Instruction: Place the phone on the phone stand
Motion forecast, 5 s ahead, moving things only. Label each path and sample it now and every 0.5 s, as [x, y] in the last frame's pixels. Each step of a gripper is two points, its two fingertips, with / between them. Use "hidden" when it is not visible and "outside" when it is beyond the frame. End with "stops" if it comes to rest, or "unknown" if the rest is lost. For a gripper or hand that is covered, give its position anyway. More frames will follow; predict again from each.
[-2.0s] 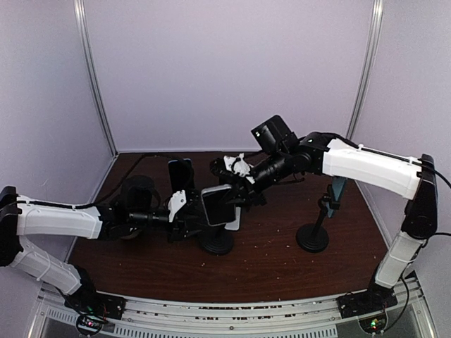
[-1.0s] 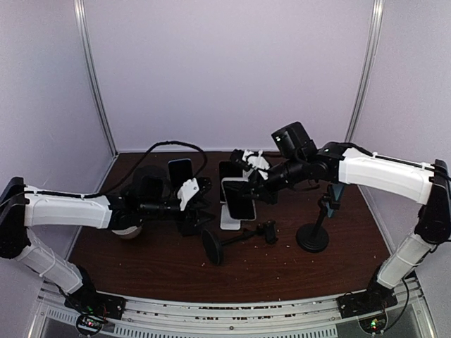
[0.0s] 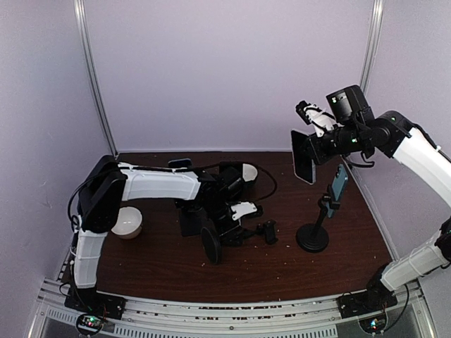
black phone in clear case: [303, 157] [305, 149] [305, 149] [299, 169] [295, 176] [280, 213] [250, 219] [245, 220] [242, 220] [243, 220] [244, 202]
black round-base clamp phone stand: [236, 241] [234, 227] [241, 214] [249, 230] [241, 243] [237, 242] [236, 242] [236, 239] [237, 236] stops
left gripper: [240, 245]/[252, 233] [233, 231]/[237, 222] [248, 214]/[246, 209] [262, 229]/[259, 223] [260, 244]/[255, 236] [239, 251]/[229, 229] [231, 245]/[218, 215] [234, 234]/[225, 213] [240, 221]/[236, 213] [241, 218]/[239, 214] [242, 200]/[240, 198]
right gripper: [302, 149]/[305, 146] [303, 142]/[307, 140] [306, 143]/[309, 141] [301, 163]/[305, 162] [297, 170]/[300, 169] [280, 209]/[283, 207] [249, 215]/[253, 213] [244, 217]/[247, 213] [242, 218]/[245, 213] [257, 206]/[267, 190] [265, 213]/[279, 196]

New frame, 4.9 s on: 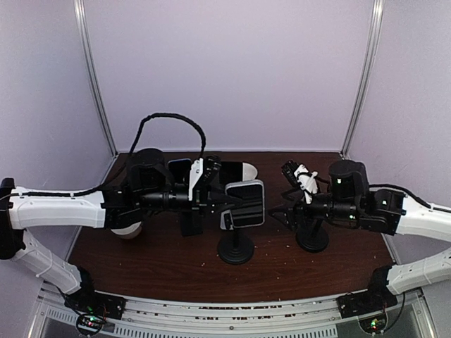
black phone in clear case: [245, 204] [235, 190] [237, 192] [229, 190] [225, 187] [239, 187] [234, 192] [238, 188] [238, 188] [233, 191] [233, 189]
left gripper: [243, 202]/[242, 199] [232, 186]/[230, 185] [235, 189]/[233, 188] [227, 186]/[224, 185] [223, 184]/[220, 183] [237, 184]/[234, 184] [230, 190]/[228, 189] [237, 188]/[234, 187] [238, 186]/[234, 185] [230, 189]/[228, 188] [229, 190]/[227, 188]
right gripper: [268, 212]/[281, 194] [246, 224]/[262, 206] [245, 220]/[256, 206] [246, 217]/[255, 207] [248, 213]/[253, 208] [246, 214]/[251, 207] [246, 215]/[250, 207] [249, 210]/[253, 203] [246, 209]/[250, 202] stops

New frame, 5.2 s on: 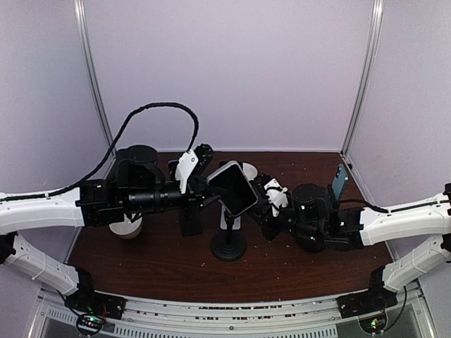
black phone in clear case: [233, 189] [228, 203] [227, 225] [230, 220] [242, 211] [237, 210] [238, 205] [237, 208] [234, 207] [230, 201] [227, 193]
left gripper: [228, 191]/[226, 188] [225, 206]/[223, 201] [221, 226]/[221, 222] [224, 220]/[225, 217] [222, 213]/[211, 189] [227, 220]/[217, 197] [232, 210]/[225, 200] [228, 214]/[222, 196] [231, 209]/[227, 198] [232, 198]/[229, 196] [229, 189]/[226, 187]
right gripper: [246, 211]/[251, 204] [245, 214]/[253, 204] [247, 227]/[258, 199] [233, 225]/[236, 217] [243, 216]/[246, 212] [238, 215]/[241, 211] [239, 210]/[242, 207] [238, 213]/[242, 210] [235, 212]/[239, 209] [235, 212]/[240, 206] [236, 215]/[244, 207]

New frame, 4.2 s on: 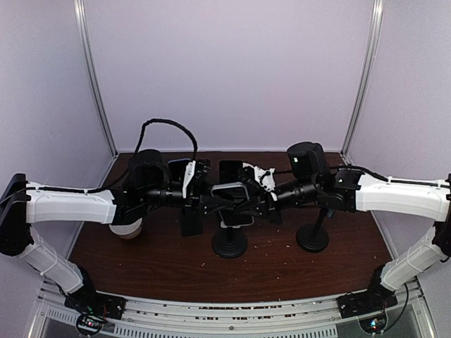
black phone in clear case: [233, 205] [229, 198] [226, 190] [223, 184] [221, 184] [224, 176] [223, 185] stops
left gripper: [234, 204]/[231, 201] [231, 195]/[228, 192] [227, 185]/[225, 184] [225, 177]/[223, 177] [223, 176]/[221, 176] [225, 167]/[223, 167] [224, 178]/[221, 178] [230, 179]/[226, 178] stops
right gripper: [234, 210]/[237, 206] [235, 213]/[241, 207] [236, 217]/[245, 207] [237, 219]/[248, 207] [242, 208]/[247, 202] [239, 205]/[244, 201] [236, 209]/[241, 204] [235, 212]/[240, 205] [235, 211]/[240, 205] [235, 209]/[240, 204] [237, 206]/[242, 202]

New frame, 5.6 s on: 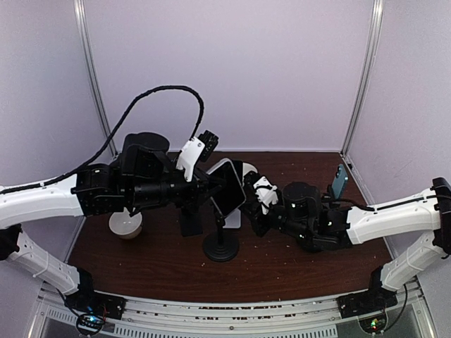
black phone in clear case: [225, 188] [227, 187] [227, 188] [226, 187] [223, 191] [208, 214] [215, 215] [218, 209] [218, 208] [219, 210] [220, 211]
left gripper: [226, 183]/[223, 181] [227, 184]/[225, 182] [226, 188]/[224, 185] [223, 189]/[221, 186] [218, 193]/[217, 190] [203, 214]/[204, 210] [210, 215]/[211, 211] [213, 209]/[214, 206] [214, 212]/[212, 205] [217, 222]/[209, 207] [220, 231]/[206, 210]
right gripper: [238, 206]/[242, 201] [241, 203]/[245, 199] [241, 202]/[245, 197] [241, 200]/[245, 195] [240, 203]/[245, 197] [243, 197]/[248, 188] [242, 200]/[252, 173] [228, 212]/[234, 195] [220, 217]/[223, 212] stops

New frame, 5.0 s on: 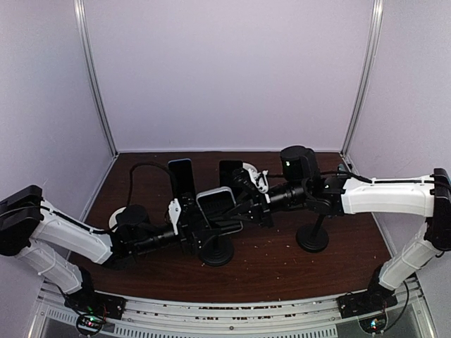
black phone in clear case: [220, 211] [220, 209] [223, 207] [222, 209] [222, 203] [219, 189] [219, 190] [219, 195] [215, 198] [219, 193] [222, 190]
left gripper: [220, 232]/[206, 210] [219, 229]/[206, 208] [220, 236]/[209, 215] [224, 209]/[220, 203] [226, 193]/[223, 192] [221, 177]/[219, 178] [222, 179]/[219, 179] [222, 185]/[218, 185] [213, 187]/[210, 187] [215, 186]/[212, 185] [217, 185]/[214, 184]
right gripper: [223, 216]/[225, 213] [223, 214]/[225, 211] [225, 211]/[228, 208] [225, 214]/[228, 210] [237, 215]/[243, 199] [232, 221]/[243, 204] [231, 218]/[240, 205] [231, 214]/[238, 203] [230, 214]/[238, 205] [233, 207]/[240, 199] [236, 201]/[242, 195]

